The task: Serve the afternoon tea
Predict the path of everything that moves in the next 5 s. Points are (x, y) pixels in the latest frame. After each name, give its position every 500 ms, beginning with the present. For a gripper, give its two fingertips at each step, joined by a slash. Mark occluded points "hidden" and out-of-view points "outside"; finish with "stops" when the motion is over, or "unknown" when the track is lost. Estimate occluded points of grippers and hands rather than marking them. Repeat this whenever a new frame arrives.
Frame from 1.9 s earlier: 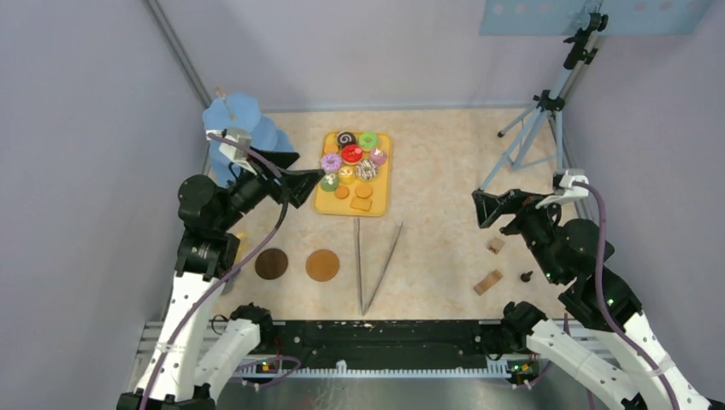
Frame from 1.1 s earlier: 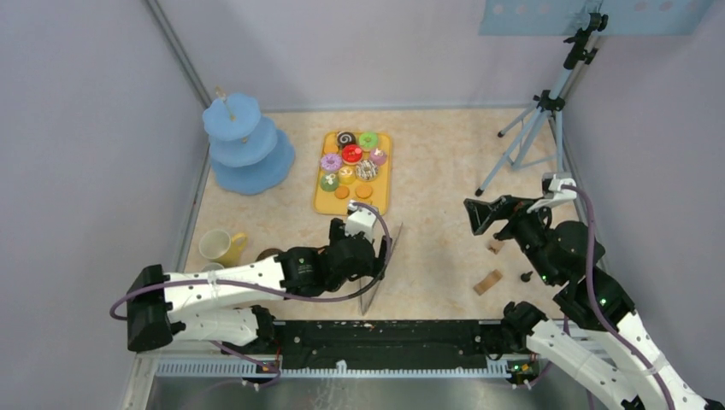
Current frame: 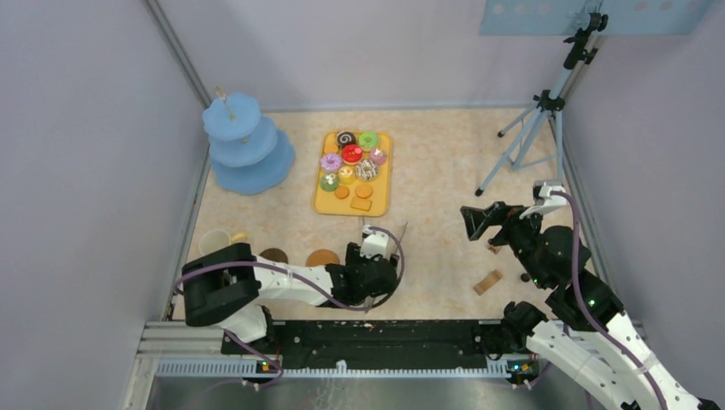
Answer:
metal tongs: (376, 263) (382, 261) (387, 262) (405, 246) (404, 244) (393, 232) (362, 208) (345, 184) (352, 172) (356, 176) (356, 185)
robot's left gripper: (364, 266)/(390, 273) (369, 257)/(395, 264) (376, 257)/(398, 267) (389, 247)/(413, 265) (392, 249)/(414, 263) (387, 249)/(402, 258) (359, 207)/(375, 213) (330, 190)/(347, 194) (341, 170)/(357, 175) (345, 178)/(360, 184) (344, 185)/(361, 193)

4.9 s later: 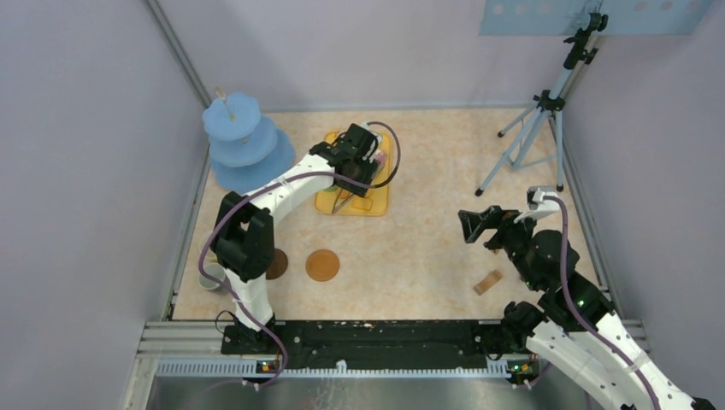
metal tongs: (356, 185) (355, 183) (355, 183) (348, 169) (330, 167) (313, 165) (297, 163) (288, 162) (286, 162) (285, 169) (304, 187)
robot's left gripper: (344, 184)/(361, 192) (342, 184)/(359, 192) (344, 185)/(358, 191) (340, 173)/(352, 177) (306, 159)/(318, 160) (301, 167)/(312, 165) (290, 167)/(300, 165) (278, 169)/(291, 166) (278, 171)/(296, 166) (279, 179)/(298, 173) (298, 197)/(317, 193)

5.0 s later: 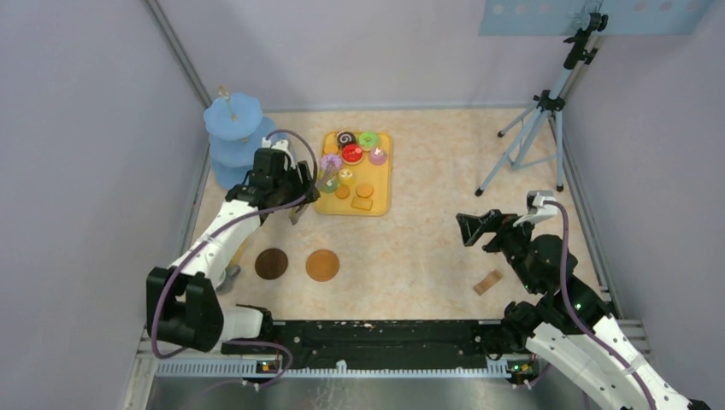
metal tongs: (306, 189) (360, 190) (366, 185) (365, 184) (369, 180) (371, 174) (373, 175) (375, 180) (374, 182) (369, 174) (312, 175)
robot's left gripper: (300, 199)/(319, 194) (349, 192)/(368, 198) (352, 188)/(372, 191) (354, 194)/(374, 195) (359, 190)/(379, 190) (364, 176)/(381, 176) (365, 180)/(380, 181) (365, 180)/(384, 181) (368, 186)/(377, 186) (365, 174)/(373, 175) (315, 175)/(324, 175)
robot's right gripper: (459, 214)/(490, 213) (456, 215)/(486, 214) (450, 212)/(480, 212) (437, 220)/(465, 217) (444, 224)/(475, 219) (450, 220)/(482, 216) stops

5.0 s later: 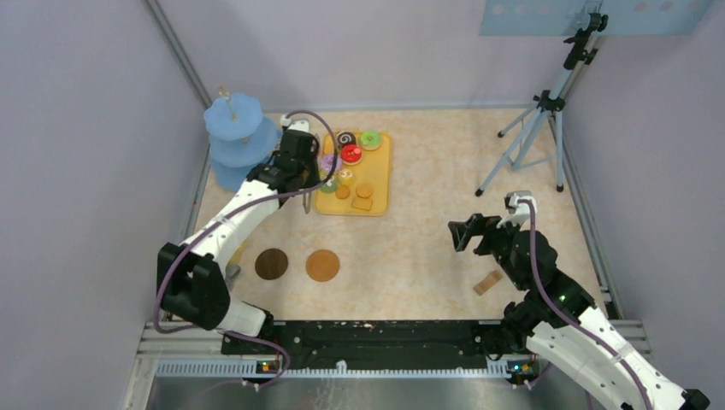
metal tongs: (306, 176) (280, 185) (276, 183) (277, 179) (276, 176) (295, 190) (321, 178) (338, 156) (342, 162) (344, 165) (344, 168)
robot's left gripper: (308, 177)/(317, 176) (284, 190)/(292, 188) (279, 192)/(286, 189) (277, 188)/(289, 183) (277, 187)/(293, 179) (287, 200)/(303, 193) (315, 182)/(334, 181) (328, 163)/(346, 164) (329, 172)/(348, 175) (332, 171)/(350, 174) (337, 173)/(349, 175)

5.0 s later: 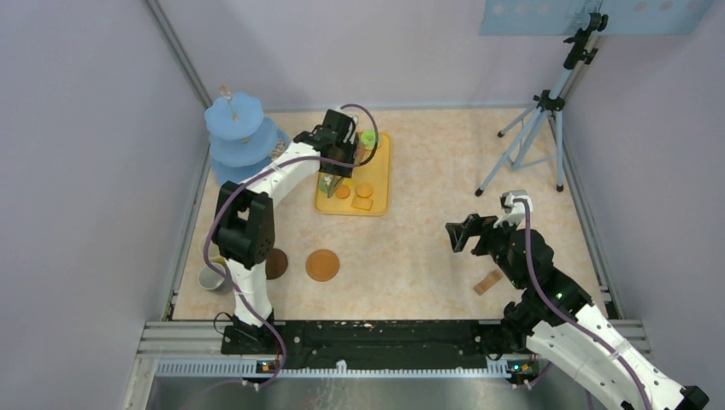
metal tongs: (344, 169) (324, 156) (271, 183) (257, 183) (256, 181) (262, 186) (272, 206) stops
pink cupcake: hidden hidden hidden (275, 163) (277, 162) (278, 162) (280, 163) (280, 163) (280, 163) (282, 160) (289, 151)
red fruit tart: hidden (335, 136) hidden hidden hidden hidden hidden (262, 171) (262, 172) (266, 169) (275, 163)
robot's left gripper: (337, 172)/(349, 175) (317, 159)/(329, 160) (270, 198)/(283, 197) (254, 197)/(265, 192) (258, 193)/(272, 187) (252, 191)/(272, 182) (256, 199)/(275, 191) (268, 229)/(295, 216) (267, 230)/(291, 218) (268, 219)/(291, 209) (270, 216)/(287, 209)

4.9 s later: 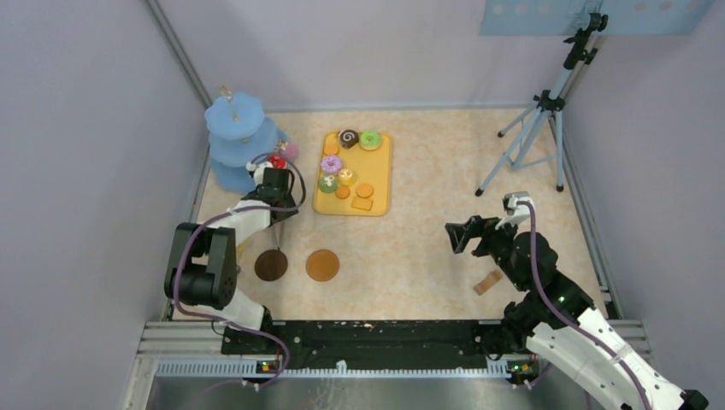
metal tongs: (275, 206) (270, 204) (266, 194) (277, 185) (307, 173) (317, 162) (323, 163) (327, 167) (326, 170) (321, 171) (309, 170)
robot's left gripper: (271, 217)/(288, 210) (265, 217)/(282, 209) (265, 208)/(279, 201) (272, 200)/(285, 195) (302, 186)/(315, 183) (305, 170)/(321, 169) (310, 174)/(326, 175) (309, 175)/(327, 177) (311, 179)/(329, 182) (315, 174)/(329, 176) (304, 167)/(316, 169)

